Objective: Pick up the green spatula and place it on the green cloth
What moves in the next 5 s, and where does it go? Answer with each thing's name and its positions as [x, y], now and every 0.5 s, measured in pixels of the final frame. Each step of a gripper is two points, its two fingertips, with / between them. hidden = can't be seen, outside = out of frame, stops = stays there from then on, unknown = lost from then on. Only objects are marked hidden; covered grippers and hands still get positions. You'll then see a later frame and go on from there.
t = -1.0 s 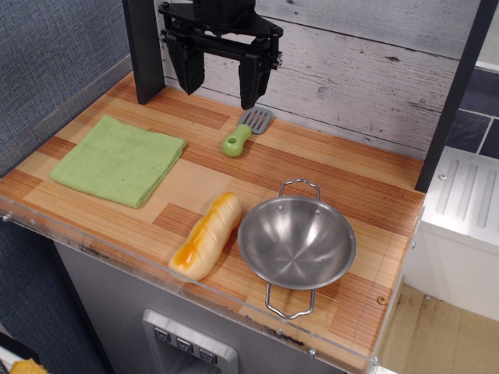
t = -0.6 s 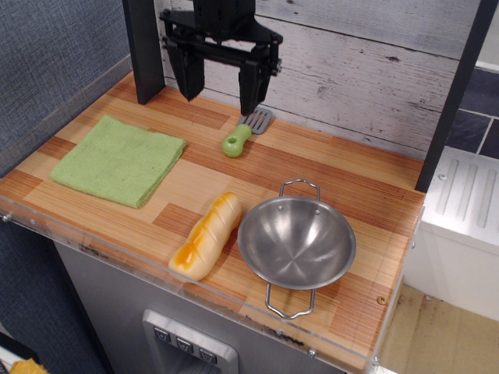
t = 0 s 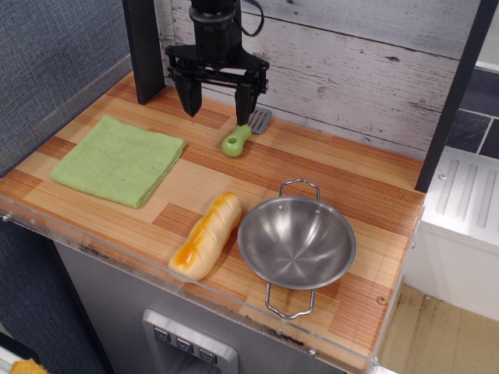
green-handled spatula: [246, 132] [246, 132] [242, 132] [237, 120] [166, 76] [135, 115] [139, 129] [128, 131] [123, 151] stops
black robot gripper: [192, 117]/[242, 126] [200, 143]/[248, 152] [206, 153]/[245, 161] [208, 146]/[236, 150] [133, 105]/[162, 104] [97, 142]/[125, 145] [97, 157]/[124, 161] [84, 154]/[115, 159] [68, 153]/[118, 162] [93, 133]/[146, 145] [123, 116]/[175, 127]

